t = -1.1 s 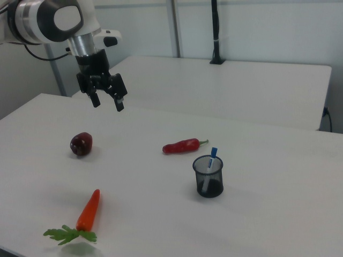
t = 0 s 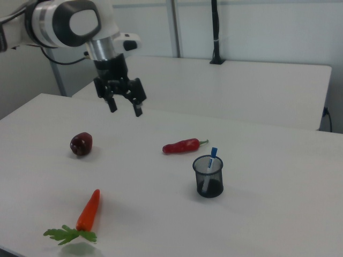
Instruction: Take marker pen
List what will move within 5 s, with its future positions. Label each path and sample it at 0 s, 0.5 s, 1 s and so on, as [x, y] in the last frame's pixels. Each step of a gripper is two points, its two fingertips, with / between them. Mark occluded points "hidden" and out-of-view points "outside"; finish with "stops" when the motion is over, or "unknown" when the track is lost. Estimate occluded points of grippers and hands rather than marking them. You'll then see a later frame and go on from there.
blue and white marker pen: [210, 170] [210, 170] [210, 170] [210, 170] [210, 170] [212, 169] [214, 168] [207, 152] [199, 132] [161, 130] [130, 146]
black robot gripper: [114, 111]/[139, 115] [161, 128]/[189, 134] [181, 138]/[204, 142] [197, 146]/[213, 149] [212, 153]/[222, 156] [213, 152]/[221, 154] [215, 151]/[219, 152] [208, 133]/[212, 134] [199, 112]/[204, 113] [163, 111]/[167, 112] [133, 129]/[137, 131]

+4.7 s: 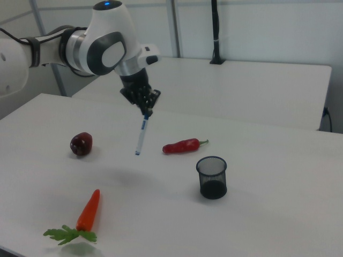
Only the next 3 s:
blue and white marker pen: [143, 132] [123, 154] [120, 164] [121, 173] stops
black robot gripper: [145, 115]/[149, 116] [127, 137]/[130, 138] [120, 142]/[131, 144] [117, 143]/[134, 147] [108, 128]/[131, 132] [98, 113]/[122, 116] [93, 107]/[117, 110]

